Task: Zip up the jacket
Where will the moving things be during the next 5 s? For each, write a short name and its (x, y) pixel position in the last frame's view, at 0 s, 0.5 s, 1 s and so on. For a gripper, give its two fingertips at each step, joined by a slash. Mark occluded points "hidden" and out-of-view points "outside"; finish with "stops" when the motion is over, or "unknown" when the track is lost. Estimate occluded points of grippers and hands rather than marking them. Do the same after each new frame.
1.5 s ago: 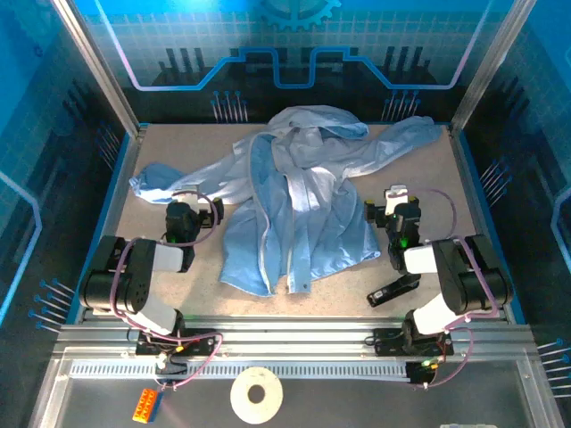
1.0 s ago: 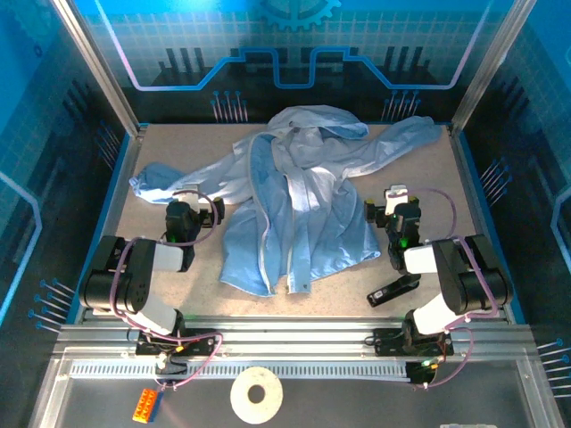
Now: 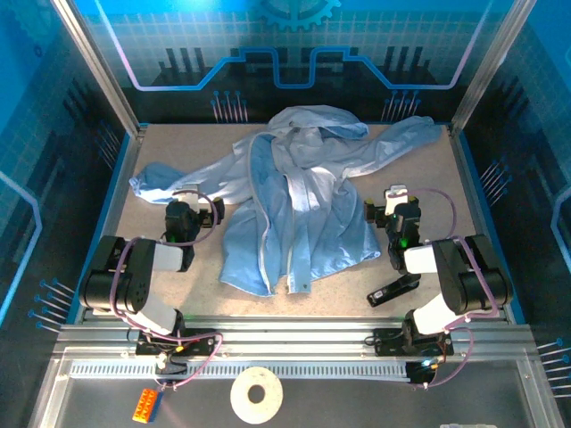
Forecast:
robot's left gripper: (187, 199)/(216, 199) (180, 194)/(211, 192) (193, 202)/(216, 197) (245, 242)/(258, 241) (253, 235)/(263, 234) (255, 222)/(256, 222) (257, 220)/(258, 220) (258, 223)/(258, 223) (236, 235)/(245, 232) (234, 264)/(237, 262) (228, 265)/(231, 263)
robot's right gripper: (372, 200)/(403, 197) (371, 197)/(403, 193) (346, 200)/(368, 196) (321, 247)/(326, 246) (308, 243)/(312, 243) (324, 242)/(331, 241) (281, 259)/(295, 256) (244, 263)/(261, 259) (263, 263)/(266, 263) (259, 252)/(277, 248) (257, 262)/(269, 257)

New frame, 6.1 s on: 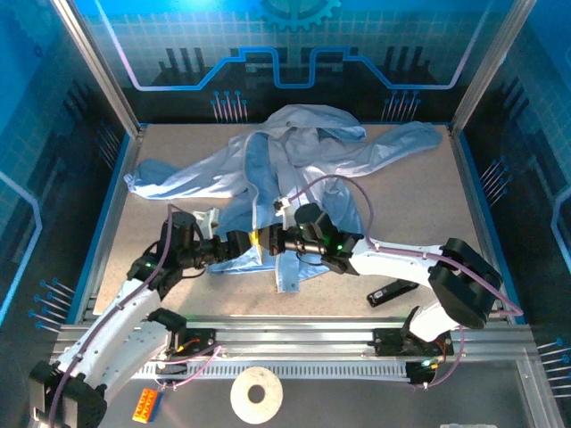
robot's left gripper: (236, 246)/(252, 240) (237, 254)/(251, 247) (229, 263)/(249, 255) (227, 264)/(246, 256) (227, 259)/(246, 252) (233, 247)/(251, 244) (249, 241)/(260, 239) (252, 243)/(259, 242) (257, 243)/(261, 242) stops
robot's right gripper: (256, 233)/(256, 233) (258, 232)/(258, 232) (261, 236)/(261, 236) (262, 245)/(276, 244) (272, 263)/(281, 261) (272, 248)/(272, 248) (271, 229)/(271, 229) (260, 229)/(260, 229) (255, 225)/(255, 225) (254, 225)/(259, 225) (257, 232)/(257, 232)

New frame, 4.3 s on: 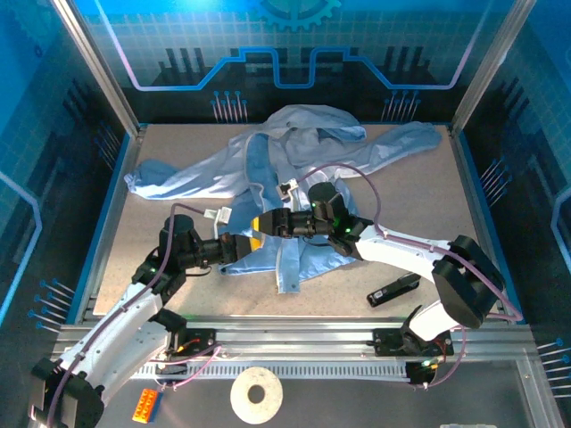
robot's left gripper: (259, 243)/(259, 243) (258, 244)/(258, 243) (251, 242)/(254, 240) (254, 244)/(256, 243) (255, 245)/(255, 245) (252, 250)/(252, 250) (247, 248)/(247, 248) (242, 252)/(243, 252) (243, 252)/(243, 252) (251, 254)/(252, 253) (261, 250)/(261, 250)
robot's right gripper: (253, 224)/(258, 225) (256, 230)/(256, 230) (259, 233)/(259, 233) (258, 234)/(258, 234) (256, 236)/(258, 237) (268, 229)/(278, 230) (297, 267)/(309, 267) (288, 279)/(289, 279) (331, 219)/(331, 219) (340, 259)/(352, 260) (315, 278)/(329, 276)

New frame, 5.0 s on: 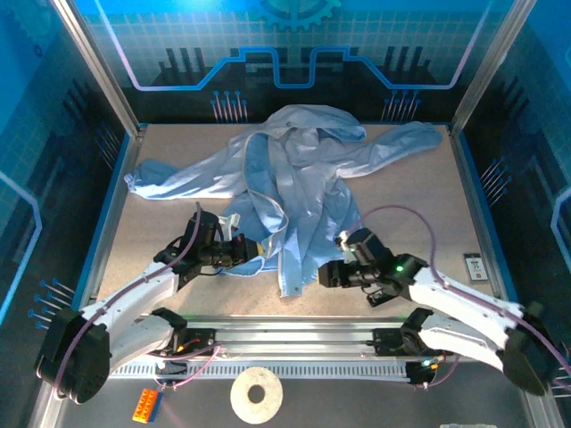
robot's left gripper: (261, 250)/(261, 250) (257, 249)/(257, 249) (248, 257)/(248, 256) (247, 262)/(248, 262) (249, 261)/(249, 261) (251, 258)/(251, 258) (252, 250)/(252, 250) (265, 241)/(265, 241) (272, 235)/(272, 235) (269, 245)/(269, 245) (271, 233)/(272, 234)
robot's right gripper: (320, 275)/(334, 274) (277, 274)/(283, 272) (273, 287)/(285, 282) (283, 286)/(295, 281) (286, 291)/(297, 286) (290, 292)/(301, 288) (286, 265)/(286, 265) (303, 248)/(303, 248) (303, 241)/(303, 241) (301, 248)/(301, 248) (296, 243)/(296, 243)

